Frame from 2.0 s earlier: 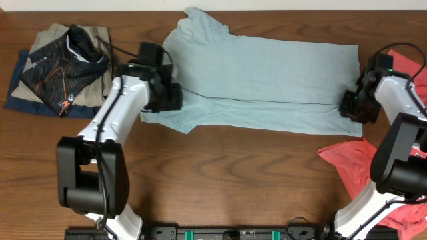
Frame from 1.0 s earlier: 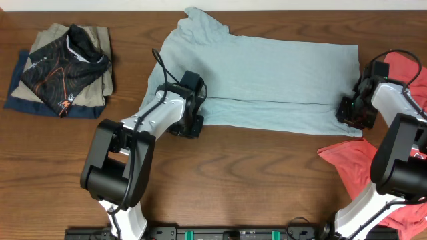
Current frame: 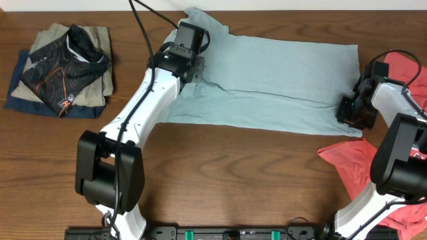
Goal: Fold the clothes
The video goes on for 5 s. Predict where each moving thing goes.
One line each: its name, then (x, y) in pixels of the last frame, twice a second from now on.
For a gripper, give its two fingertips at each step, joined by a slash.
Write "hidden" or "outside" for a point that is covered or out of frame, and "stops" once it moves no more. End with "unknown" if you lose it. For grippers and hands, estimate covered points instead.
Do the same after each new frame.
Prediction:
light blue t-shirt: (253, 80) (253, 80) (253, 80) (253, 80) (254, 80) (256, 79) (257, 81) (258, 85) (259, 89) stops
robot's left gripper: (178, 62)/(195, 66) (171, 86)/(189, 90) (166, 92)/(184, 94) (167, 92)/(185, 95) (167, 92)/(185, 95) (167, 90)/(186, 92) (163, 88)/(181, 90) (164, 102)/(180, 103) (159, 133)/(174, 132) (157, 146)/(171, 145) (157, 89)/(183, 88)
robot's right gripper: (341, 121)/(349, 124) (342, 120)/(350, 124) (347, 102)/(358, 106) (351, 99)/(364, 104) (354, 105)/(354, 105) (363, 92)/(367, 94) (355, 102)/(363, 106) (347, 112)/(355, 115) (352, 128)/(361, 132) (355, 130)/(365, 134) (354, 105)/(368, 112)

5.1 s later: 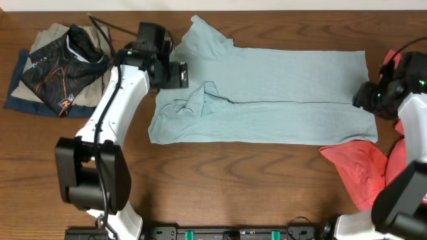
light blue t-shirt: (260, 91) (260, 91) (260, 91) (260, 91) (258, 94) (255, 99) stops
robot's left gripper: (159, 79)/(187, 79) (167, 43)/(196, 48) (162, 88)/(183, 90) (150, 118)/(176, 118) (156, 135)/(162, 134) (155, 157)/(156, 157) (142, 126)/(170, 123) (153, 59)/(182, 60) (162, 60)/(184, 61) (175, 64)/(176, 64) (173, 59)/(174, 59)
robot's right gripper: (354, 98)/(369, 105) (333, 90)/(352, 96) (332, 93)/(351, 99) (334, 98)/(353, 103) (333, 100)/(352, 106) (335, 102)/(354, 108) (335, 103)/(355, 109) (335, 103)/(355, 109) (335, 103)/(355, 109) (335, 101)/(356, 107) (343, 73)/(364, 78)

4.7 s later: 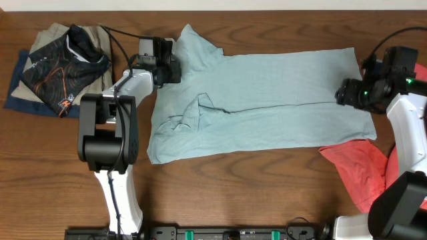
light blue t-shirt: (255, 99) (255, 101) (255, 101) (255, 101) (255, 102) (255, 106) (255, 119) (255, 124) stops
robot's left gripper: (176, 68)/(177, 68) (172, 58)/(173, 58) (172, 68)/(173, 68) (172, 70)/(172, 70) (172, 70)/(172, 70) (171, 79)/(172, 79) (167, 98)/(167, 98) (159, 117)/(160, 117) (152, 116)/(168, 113) (162, 85)/(184, 83) (173, 86)/(193, 85)
robot's right gripper: (337, 93)/(358, 99) (342, 71)/(362, 76) (344, 48)/(366, 53) (339, 50)/(360, 57) (350, 55)/(350, 55) (365, 63)/(365, 63) (373, 94)/(373, 94) (381, 107)/(382, 107) (379, 113)/(387, 116) (358, 111)/(373, 117) (356, 112)/(372, 119)

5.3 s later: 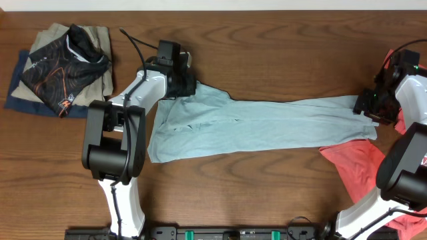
robot's left gripper: (192, 87)/(192, 87) (181, 91)/(181, 91) (180, 126)/(180, 126) (204, 146)/(205, 146) (209, 150)/(210, 150) (171, 117)/(171, 116) (168, 136)/(176, 136) (160, 113)/(174, 112) (165, 116)/(181, 115) (169, 108)/(170, 108) (175, 108)/(189, 110)

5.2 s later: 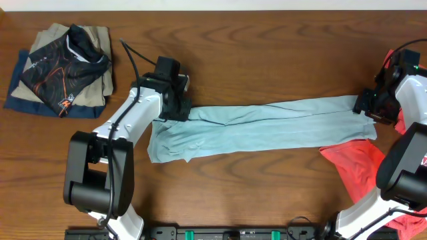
light blue t-shirt: (258, 129) (258, 129) (258, 129) (258, 129) (257, 128) (249, 122) (240, 115) stops
robot's left gripper: (177, 111)/(187, 113) (179, 106)/(180, 106) (157, 99)/(169, 98) (171, 108)/(185, 109) (182, 116)/(183, 116) (164, 92)/(165, 92) (160, 90)/(162, 90) (159, 91)/(163, 90) (158, 92)/(164, 91) (160, 82)/(161, 82) (159, 87)/(161, 86)
robot's right gripper: (356, 111)/(374, 118) (356, 112)/(373, 119) (356, 111)/(374, 118) (356, 111)/(374, 118) (356, 112)/(374, 119) (356, 112)/(374, 119) (356, 110)/(374, 118) (341, 120)/(356, 126) (346, 126)/(346, 126) stops

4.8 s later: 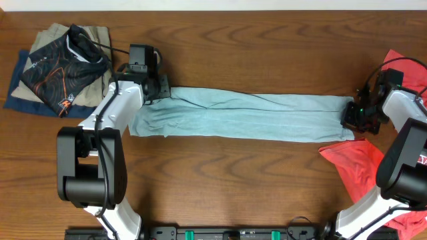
light blue t-shirt: (240, 115) (240, 115) (240, 115) (240, 114) (240, 114) (240, 113) (240, 114) (240, 114) (240, 112) (245, 112) (253, 112)
robot's left gripper: (154, 87)/(166, 86) (159, 84)/(159, 84) (155, 89)/(161, 88) (159, 81)/(160, 80) (142, 71)/(143, 70) (137, 70)/(147, 68) (137, 80)/(155, 76) (142, 83)/(157, 81) (136, 75)/(138, 74) (126, 94)/(148, 85) (123, 109)/(147, 99)

